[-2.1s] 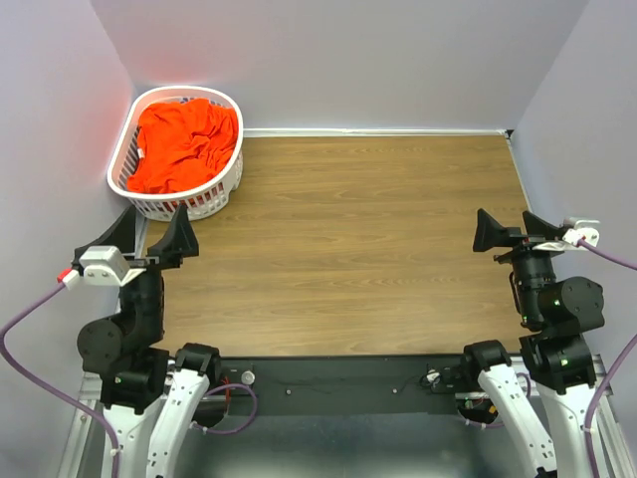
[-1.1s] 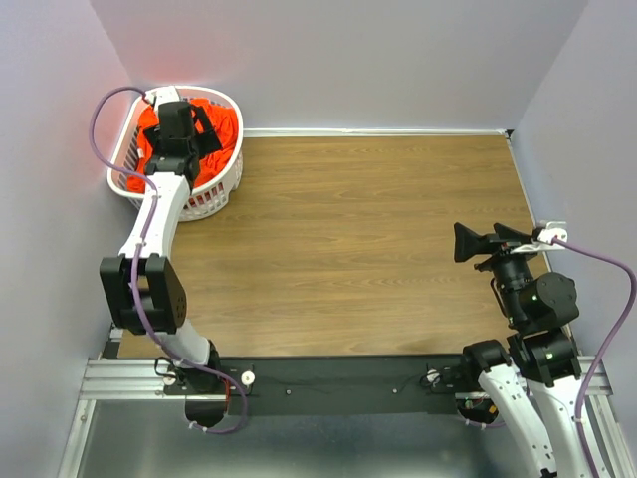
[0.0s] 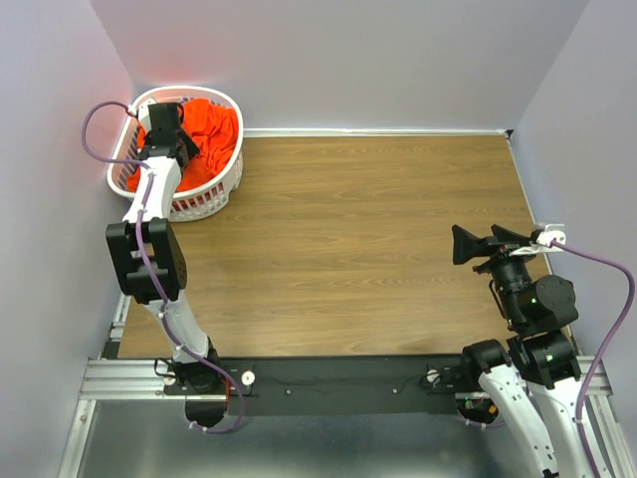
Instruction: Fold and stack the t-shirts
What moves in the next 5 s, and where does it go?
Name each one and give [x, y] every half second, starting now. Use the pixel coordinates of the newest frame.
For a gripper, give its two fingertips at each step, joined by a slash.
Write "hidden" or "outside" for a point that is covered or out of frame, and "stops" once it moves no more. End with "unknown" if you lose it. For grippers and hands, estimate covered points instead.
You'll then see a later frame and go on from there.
orange t-shirt: [183, 146] [188, 140] [238, 129] [361, 149] [344, 176] [335, 220] [361, 249] [361, 249] [361, 249] [364, 249] [369, 249]
robot's left gripper: [179, 157]/[188, 150] [164, 117]/[164, 117] [205, 44]/[205, 44] [357, 55]/[357, 55] [338, 126]/[338, 126] [393, 165]/[393, 166] [387, 207]/[407, 227] [304, 245]/[327, 247] [299, 256]/[319, 256] [302, 264]/[318, 264] [309, 265]/[317, 265]
robot's right gripper: [457, 224]/[492, 224] [457, 224]/[491, 224] [457, 224]/[491, 224] [463, 224]/[498, 225] [466, 223]/[501, 225] [459, 222]/[494, 223] [444, 210]/[478, 210] [390, 240]/[411, 241] [374, 256]/[395, 253] [401, 251]/[413, 249] [433, 229]/[433, 229]

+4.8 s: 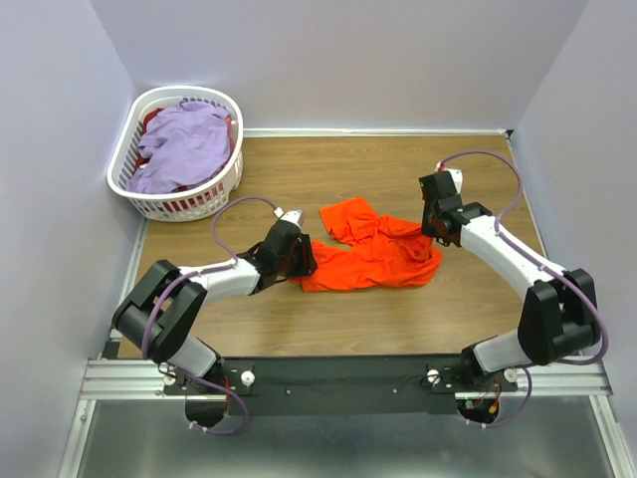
robot's left gripper: [307, 265]/[317, 265] [315, 266]/[315, 266] [316, 266]/[316, 266] [317, 265]/[317, 265] [317, 268]/[317, 268] [300, 249]/[300, 249] [294, 246]/[294, 246] [292, 249]/[292, 249] [292, 248]/[292, 248] [291, 243]/[291, 243] [291, 243]/[291, 243]
robot's right gripper: [432, 229]/[434, 229] [443, 221]/[443, 221] [472, 236]/[472, 236] [466, 243]/[477, 253] [442, 247]/[455, 254] [457, 246]/[465, 251] [478, 231]/[485, 237] [444, 235]/[455, 242] [451, 238]/[453, 240] [454, 230]/[459, 233] [445, 239]/[453, 244]

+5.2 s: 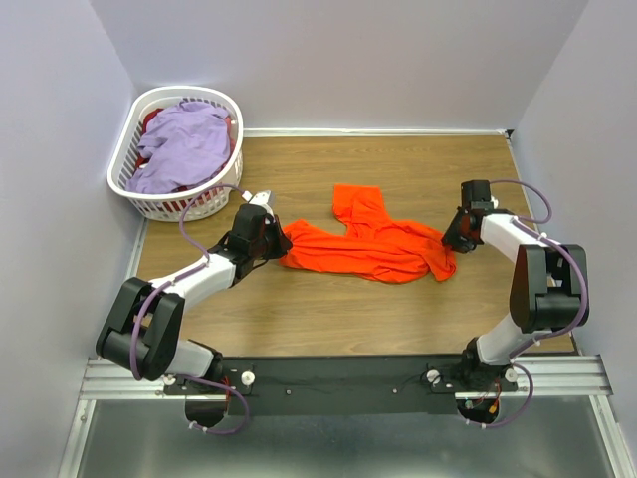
orange t-shirt: [370, 241] [368, 240] [345, 194] [359, 196] [351, 225] stops
robot's left gripper: [291, 243]/[291, 243] [293, 232]/[293, 232] [273, 122]/[273, 122] [230, 218]/[237, 215] [223, 231]/[244, 220] [281, 226]/[304, 219] [286, 219]/[307, 215] [286, 206]/[308, 203] [286, 206]/[308, 203] [286, 206]/[307, 203] [279, 195]/[303, 191]
robot's right gripper: [446, 244]/[451, 248] [453, 228]/[453, 228] [487, 149]/[487, 149] [495, 228]/[499, 232] [470, 228]/[486, 239] [412, 240]/[422, 244] [339, 262]/[350, 259] [303, 262]/[312, 258] [293, 272]/[299, 269] [292, 320]/[296, 317] [361, 232]/[368, 232]

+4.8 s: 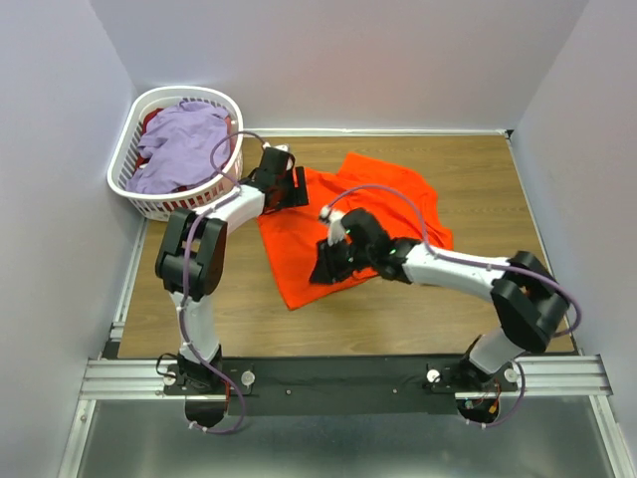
orange t-shirt: [351, 226] [353, 225] [363, 219] [371, 208] [374, 196] stops
robot's left gripper: [283, 203]/[305, 200] [287, 244]/[311, 243] [288, 263]/[311, 261] [289, 222]/[310, 218] [273, 216]/[302, 213] [275, 249]/[301, 246] [283, 250]/[302, 248] [286, 253]/[302, 251] [296, 253]/[296, 253] [288, 240]/[288, 240] [289, 239]/[289, 239]
robot's right gripper: [311, 280]/[316, 277] [410, 214]/[414, 215] [429, 217]/[429, 217] [459, 187]/[460, 188] [462, 181]/[479, 197] [428, 215]/[453, 227] [418, 231]/[445, 240] [417, 233]/[444, 243] [417, 233]/[444, 243] [446, 230]/[469, 244] [467, 239]/[481, 249]

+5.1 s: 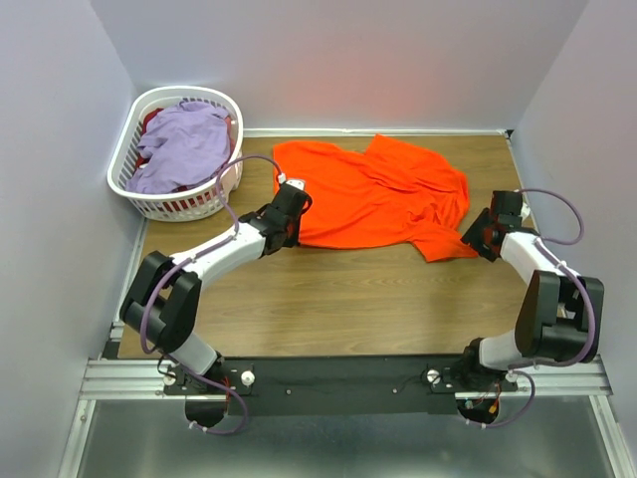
orange t-shirt: [371, 196] [371, 196] [371, 196] [371, 195] [383, 133] [413, 98] [413, 211] [366, 273] [357, 253] stops
robot's left gripper: [290, 237]/[290, 237] [289, 233]/[289, 233] [289, 232]/[289, 232] [288, 231]/[288, 231] [286, 111]/[286, 111] [227, 79]/[227, 79] [236, 102]/[236, 102] [280, 193]/[280, 193] [276, 167]/[276, 167] stops
robot's right gripper: [466, 242]/[480, 252] [467, 248]/[481, 257] [470, 251]/[480, 257] [475, 250]/[475, 250] [528, 118]/[528, 118] outside outside [485, 180]/[485, 180] [468, 180]/[468, 180] stops

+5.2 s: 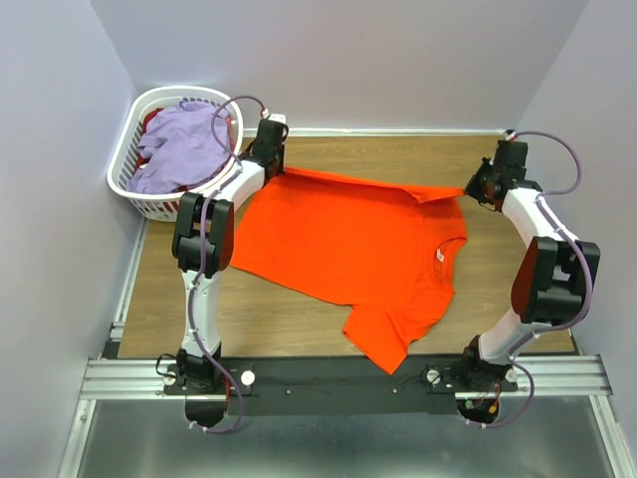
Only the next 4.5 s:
orange t-shirt: [355, 252] [353, 255] [352, 258] [350, 260] [349, 260] [348, 260] [363, 252] [373, 247] stops
robot's left gripper: [270, 166]/[270, 166] [266, 162]/[266, 162] [261, 174]/[261, 174] [260, 182]/[260, 182] [250, 188]/[262, 189] [259, 175]/[274, 176] [250, 187]/[267, 188] [259, 184]/[275, 184] [256, 199]/[272, 199] [263, 198]/[279, 199]
robot's right gripper: [467, 192]/[467, 192] [458, 217]/[458, 217] [458, 225]/[458, 225] [449, 245]/[450, 245] [445, 241]/[453, 247] [448, 231]/[449, 232] [464, 209]/[465, 210] [465, 201]/[469, 205] [454, 223]/[458, 227] [454, 218]/[460, 224]

